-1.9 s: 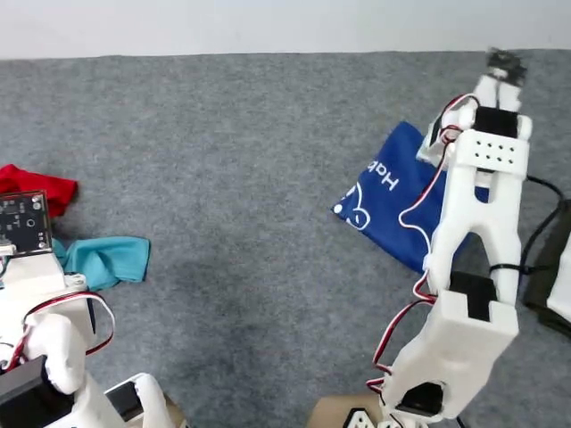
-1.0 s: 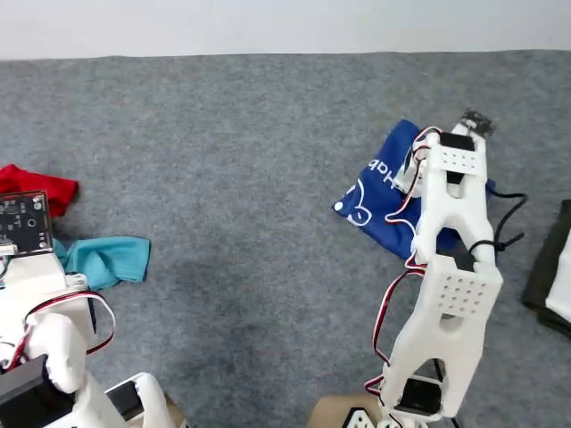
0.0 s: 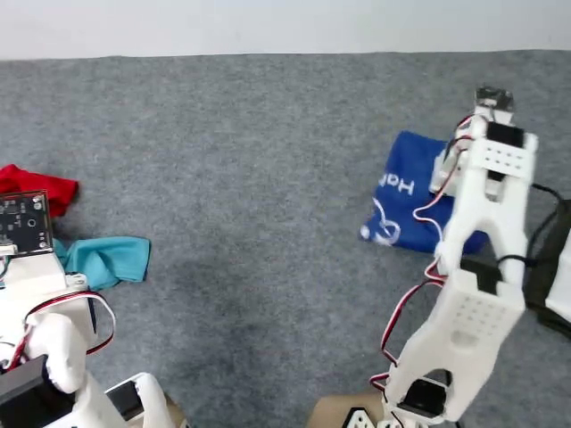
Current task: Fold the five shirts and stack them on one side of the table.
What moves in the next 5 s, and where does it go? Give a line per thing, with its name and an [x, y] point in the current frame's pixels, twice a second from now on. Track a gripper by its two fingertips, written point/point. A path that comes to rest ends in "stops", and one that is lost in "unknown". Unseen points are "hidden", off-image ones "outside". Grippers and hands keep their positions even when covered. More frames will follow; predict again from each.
blue printed shirt: [432, 195] [495, 217] [550, 241] [569, 257] [569, 273] [569, 288] stops
right gripper: [467, 186]/[479, 189] [526, 196]/[534, 196] [569, 218]/[569, 218] outside outside outside outside outside outside outside outside

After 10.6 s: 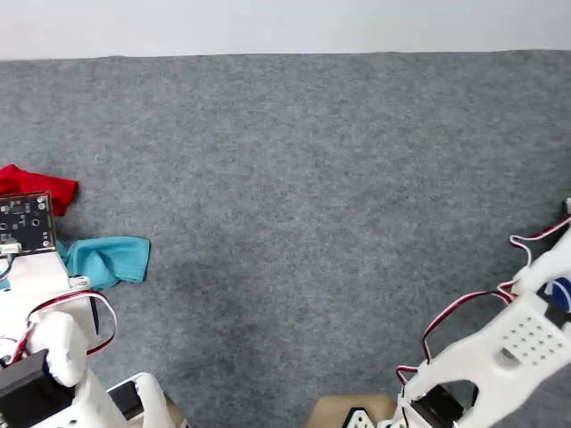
teal shirt: [43, 291] [43, 291] [43, 291] [43, 291] [43, 291] [43, 291] [43, 291] [43, 290] [41, 284] [78, 251] [193, 202]
left gripper: [59, 292]/[74, 291] [58, 292]/[73, 289] [57, 291]/[72, 288] [60, 274]/[75, 275] [68, 250]/[93, 260] [87, 247]/[129, 271] [102, 251]/[149, 280] [112, 252]/[148, 274] [109, 226]/[130, 238] [129, 145]/[140, 143] [208, 70]/[221, 63]
right gripper: outside outside [546, 186]/[559, 187] [491, 226]/[505, 227] [466, 274]/[479, 274] [464, 277]/[477, 277] stops

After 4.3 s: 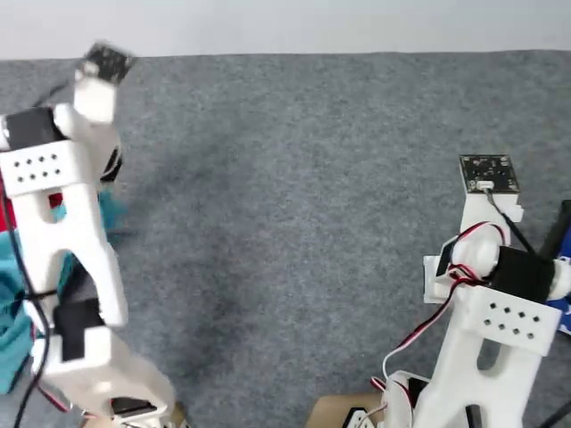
teal shirt: [37, 276] [138, 214] [246, 193] [234, 210] [219, 220] [215, 222] [215, 222] [214, 222] [212, 223] [210, 224] [222, 199]
left gripper: [97, 187]/[107, 190] [176, 82]/[190, 73] [226, 67]/[237, 62] [151, 111]/[162, 109] [95, 181]/[107, 182] [89, 201]/[99, 202] [90, 202]/[100, 203] [90, 202]/[101, 203] [91, 201]/[101, 202] [91, 201]/[102, 202] [79, 141]/[89, 135]
right gripper: [462, 277]/[476, 277] [460, 277]/[474, 276] [455, 277]/[468, 275] [428, 277]/[442, 272] [342, 284]/[355, 267] [287, 248]/[305, 222] [270, 244]/[288, 216] [261, 235]/[276, 210] [256, 222]/[268, 204] [252, 209]/[260, 197] [298, 153]/[306, 143]

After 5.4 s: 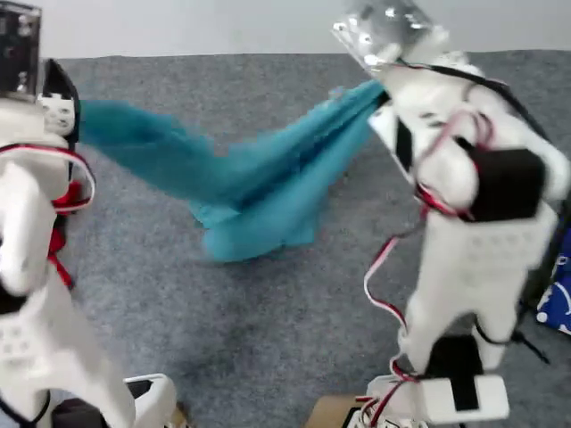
teal shirt: [243, 176] [328, 205] [327, 216] [327, 222] [327, 222] [325, 221] [325, 222] [325, 222] [325, 222] [325, 220] [324, 205]
left gripper: [46, 82]/[52, 60] [27, 111]/[81, 88] [201, 210]/[224, 231] [290, 261]/[302, 285] [309, 256]/[321, 278] [324, 261]/[334, 282] [327, 267]/[335, 288] [327, 267]/[333, 301] [335, 288]/[338, 328] [331, 281]/[333, 317] [322, 241]/[326, 266]
right gripper: [383, 103]/[393, 93] [406, 139]/[417, 129] [398, 143]/[408, 133] [413, 149]/[424, 139] [413, 149]/[424, 139] [401, 152]/[411, 142] [402, 152]/[413, 142] [402, 152]/[413, 142] [402, 152]/[413, 142] [402, 152]/[413, 142] [406, 151]/[421, 138]

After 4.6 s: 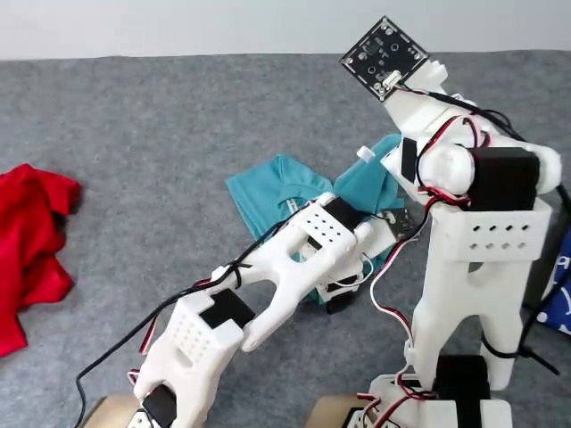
teal shirt: [325, 219] [324, 202] [323, 184] [300, 150] [304, 177] [304, 211] [300, 213] [298, 214] [298, 214] [298, 214] [291, 205]
left gripper: [329, 277]/[332, 313] [320, 232]/[325, 255] [311, 186]/[317, 196] [284, 162]/[292, 170] [272, 200]/[280, 209] [249, 244]/[258, 256] [224, 235]/[237, 255] [234, 246]/[251, 272] [254, 267]/[272, 295] [258, 276]/[267, 292] [224, 248]/[233, 260]
right gripper: [402, 152]/[413, 142] [407, 151]/[422, 137] [412, 150]/[432, 131] [415, 148]/[443, 123] [417, 146]/[444, 121] [417, 148]/[445, 124] [419, 151]/[446, 132] [441, 152]/[467, 139] [500, 155]/[527, 150] stops

